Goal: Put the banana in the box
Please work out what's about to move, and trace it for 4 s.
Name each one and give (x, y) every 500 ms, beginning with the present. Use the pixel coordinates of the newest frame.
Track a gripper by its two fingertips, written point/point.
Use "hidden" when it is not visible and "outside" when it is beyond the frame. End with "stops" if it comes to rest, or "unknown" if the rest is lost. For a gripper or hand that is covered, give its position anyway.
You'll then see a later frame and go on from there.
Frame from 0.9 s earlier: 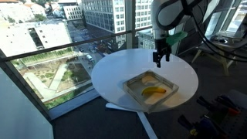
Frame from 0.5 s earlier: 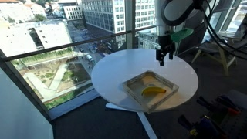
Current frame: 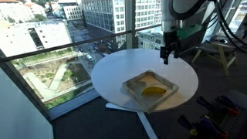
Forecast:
gripper: (176, 58)/(167, 64) (180, 56)/(171, 61) (183, 54)/(173, 59) (185, 50)/(174, 56) (187, 48)/(176, 53) (189, 49)/(178, 53) stops

